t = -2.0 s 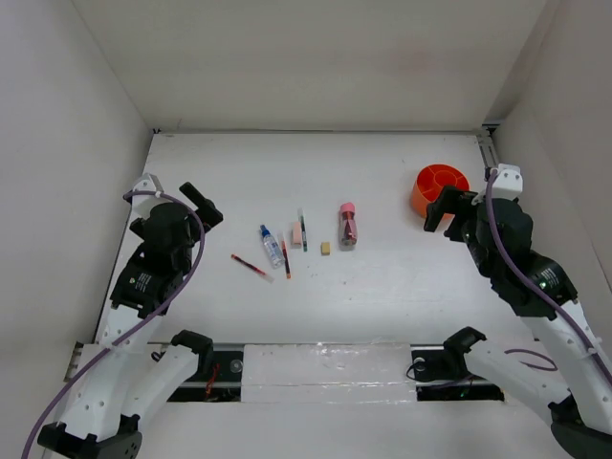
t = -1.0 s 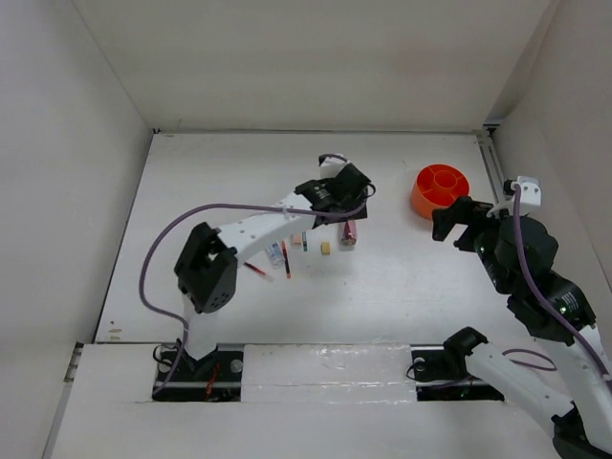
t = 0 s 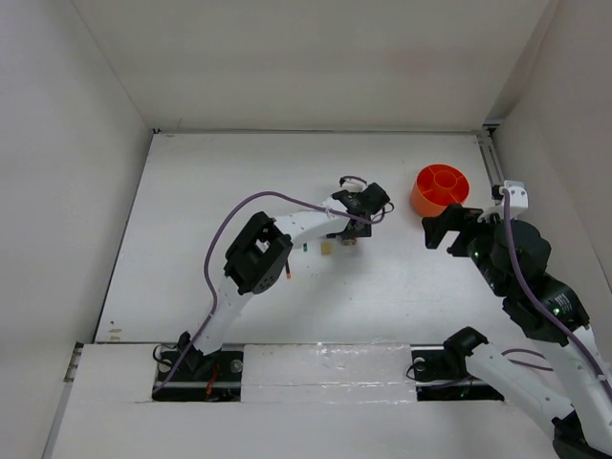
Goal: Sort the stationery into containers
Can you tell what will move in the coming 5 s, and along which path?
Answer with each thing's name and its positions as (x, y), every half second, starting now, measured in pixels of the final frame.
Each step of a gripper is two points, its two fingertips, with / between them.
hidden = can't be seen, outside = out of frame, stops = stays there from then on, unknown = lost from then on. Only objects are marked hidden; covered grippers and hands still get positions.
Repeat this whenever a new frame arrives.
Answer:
pink-capped marker tube: (348, 226) (348, 202) (347, 178) (359, 196) (359, 194) (365, 189) (401, 166) (446, 154) (454, 156) (453, 159) (453, 164)
robot's left gripper: (336, 235)/(357, 234) (343, 234)/(357, 234) (336, 192)/(352, 196) (352, 206)/(364, 217) (353, 203)/(364, 216) (342, 192)/(370, 217) (296, 195)/(332, 198) (218, 222)/(257, 210) (207, 232)/(246, 221) stops
robot's right gripper: (425, 217)/(461, 219) (423, 214)/(459, 217) (428, 199)/(460, 201) (375, 182)/(400, 178) (345, 183)/(366, 178) (347, 180)/(358, 178) (395, 148)/(408, 147) (447, 136)/(462, 136) (455, 138)/(469, 139) (447, 143)/(460, 143) (446, 150)/(460, 151)

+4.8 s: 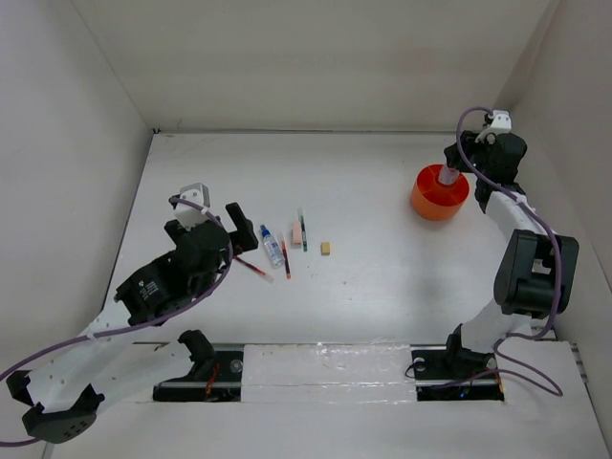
pink-capped marker tube: (452, 164) (453, 164) (447, 172) (442, 185) (442, 186) (442, 186) (442, 186) (442, 186) (442, 186) hidden (442, 186)
small yellow eraser: (325, 249) (325, 249) (325, 249) (325, 249) (325, 249) (325, 249) hidden hidden hidden hidden (404, 139)
robot's left gripper: (210, 231)/(250, 222) (210, 232)/(249, 223) (209, 232)/(248, 223) (208, 233)/(247, 223) (205, 229)/(241, 213) (186, 225)/(219, 205) (189, 226)/(222, 207) stops
robot's right gripper: (446, 149)/(459, 150) (446, 150)/(460, 151) (436, 154)/(457, 154) (417, 139)/(449, 137) (348, 183)/(377, 177) (320, 234)/(338, 228) (318, 249)/(333, 244) (320, 252)/(334, 248) (324, 249)/(330, 247) (343, 213)/(349, 212) (403, 142)/(408, 139)

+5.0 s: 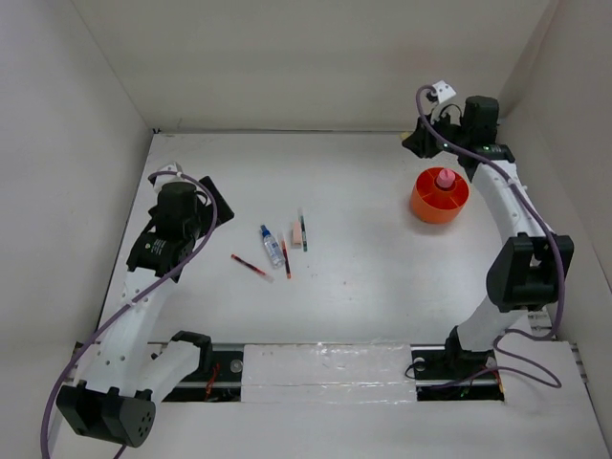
small yellow eraser: (405, 138) (442, 135) hidden hidden hidden hidden hidden (458, 193) (452, 193) hidden hidden
robot's left gripper: (192, 223)/(226, 205) (194, 222)/(228, 205) (196, 221)/(229, 205) (196, 221)/(229, 205) (196, 221)/(229, 205) (196, 221)/(229, 205) (196, 221)/(230, 205) (196, 221)/(230, 205) (196, 221)/(230, 205) (190, 223)/(224, 204) (181, 231)/(213, 209)
robot's right gripper: (403, 142)/(408, 139) (441, 139)/(446, 137) (462, 142)/(469, 142) (467, 158)/(474, 159) (463, 168)/(469, 169) (462, 181)/(468, 182) (461, 188)/(467, 189) (458, 190)/(465, 191) (454, 185)/(477, 189) (436, 163)/(469, 164) (336, 176)/(363, 168)

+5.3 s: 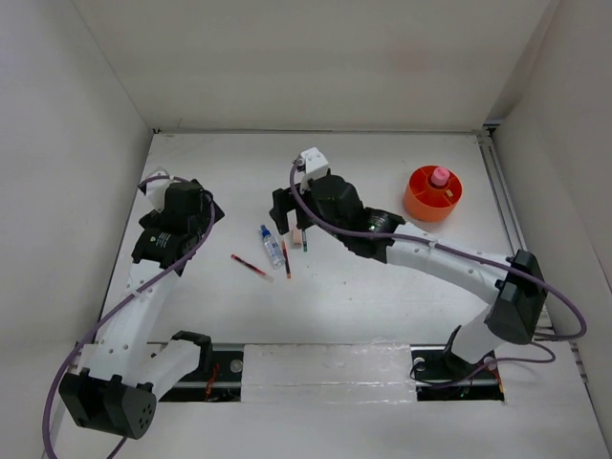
robot's left gripper: (177, 232)/(209, 209) (209, 222)/(242, 206) (290, 225)/(323, 220) (290, 233)/(314, 230) (290, 229)/(307, 227) (290, 231)/(305, 230) (288, 236)/(305, 234) (289, 241)/(301, 239) (292, 240)/(300, 239) (294, 241)/(300, 240) (292, 229)/(299, 228)
robot's right gripper: (274, 208)/(305, 194) (298, 193)/(332, 183) (374, 171)/(410, 168) (359, 193)/(392, 185) (354, 197)/(386, 187) (354, 197)/(386, 187) (352, 199)/(384, 188) (350, 200)/(382, 189) stops

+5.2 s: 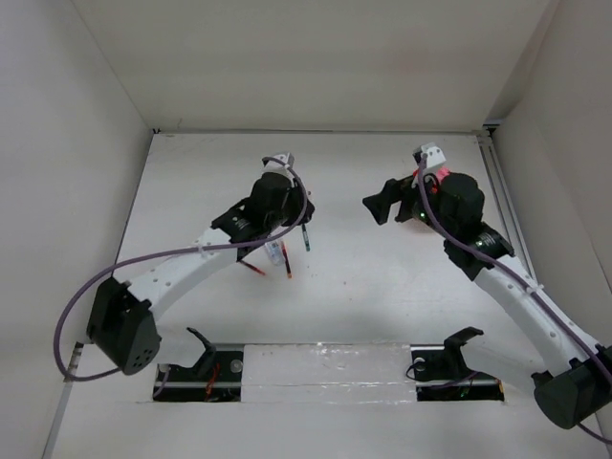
pink mini stapler: hidden (335, 218) (337, 228) (335, 228) (334, 229) (348, 214) (403, 156) (433, 145) (450, 158) (456, 161) (462, 155)
robot's left gripper: (305, 208)/(312, 208) (336, 229)/(339, 234) (339, 235)/(341, 241) (337, 236)/(339, 243) (337, 236)/(339, 243) (324, 213)/(339, 237) (310, 215)/(334, 225) (260, 225)/(294, 228) (261, 229)/(295, 235) (266, 231)/(299, 238) (267, 232)/(300, 239)
robot's right gripper: (362, 199)/(389, 188) (358, 209)/(366, 185) (342, 236)/(339, 209) (329, 231)/(326, 215) (327, 224)/(325, 216) (337, 207)/(337, 200) (396, 154)/(400, 148) (431, 127)/(433, 123) (446, 147)/(446, 145) (455, 148)/(456, 147) (468, 139)/(469, 138)

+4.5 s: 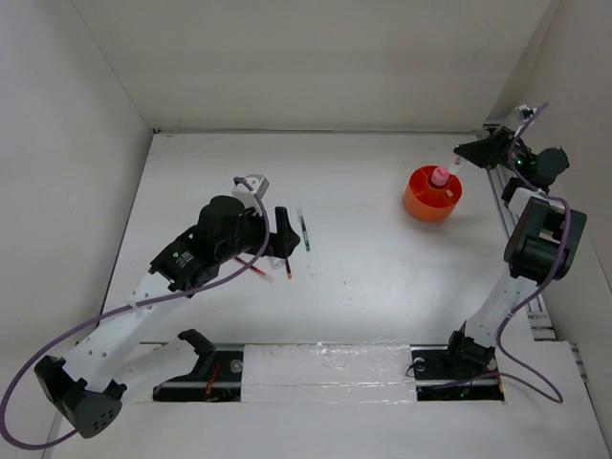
pink mini stapler: (456, 161) (463, 155) (466, 151) (453, 155) (450, 159) (449, 163) (448, 165) stops
robot's right gripper: (455, 148)/(456, 147) (468, 139)/(469, 138) (468, 138)/(468, 138) (448, 143)/(448, 143) (448, 146)/(448, 146) (446, 151)/(446, 151) (444, 154)/(444, 155) (441, 152)/(440, 152) (441, 152)/(440, 152) (442, 150)/(441, 150) (442, 156)/(441, 156)

